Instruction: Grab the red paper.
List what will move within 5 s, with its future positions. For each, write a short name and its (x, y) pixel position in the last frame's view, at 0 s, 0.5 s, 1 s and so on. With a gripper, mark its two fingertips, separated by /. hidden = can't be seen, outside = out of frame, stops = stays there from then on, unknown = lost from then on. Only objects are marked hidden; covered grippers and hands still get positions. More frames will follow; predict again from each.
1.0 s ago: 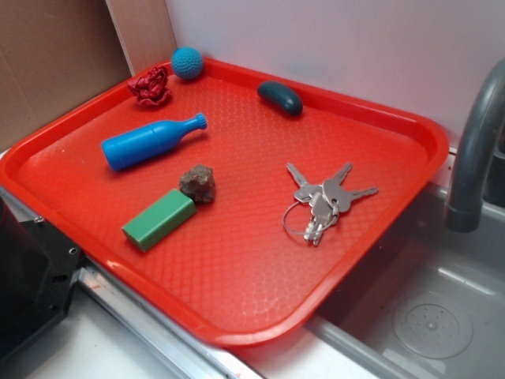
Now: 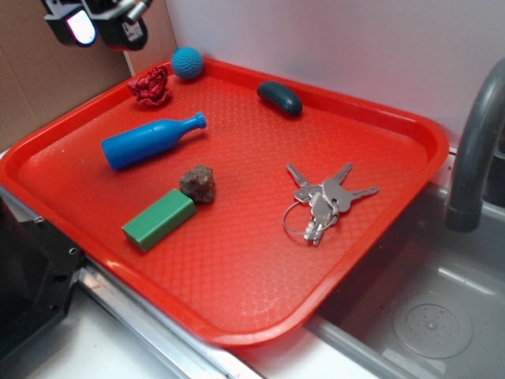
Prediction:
crumpled red paper: (150, 86) (150, 86) (150, 86) (152, 85) (164, 77) (169, 76) (170, 77) (170, 77) (170, 77) (171, 76) (180, 73)
robot's right gripper: (96, 45)/(136, 47) (134, 74)/(173, 86) (122, 62)/(163, 74) (124, 73)/(161, 92) (137, 86)/(169, 101) (137, 98)/(151, 105) (130, 65)/(144, 70) (118, 61)/(155, 74) (114, 57)/(158, 68) (153, 69)/(191, 80) (178, 74)/(212, 85)

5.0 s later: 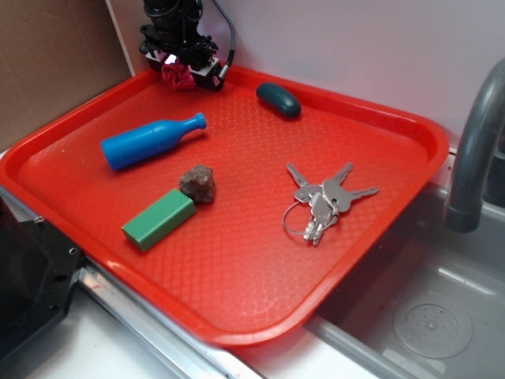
crumpled red paper: (180, 73) (171, 92) (180, 103) (181, 103) (182, 103) (182, 103) (197, 103) (207, 95) (205, 97) (146, 55) (125, 0)
robot's right gripper: (178, 74)/(212, 85) (174, 92)/(202, 96) (147, 75)/(162, 73) (135, 56)/(146, 56) (147, 88)/(170, 89) (176, 103)/(202, 116) (200, 106)/(228, 119) (212, 103)/(239, 113) (204, 108)/(230, 118) (150, 65)/(174, 67) outside

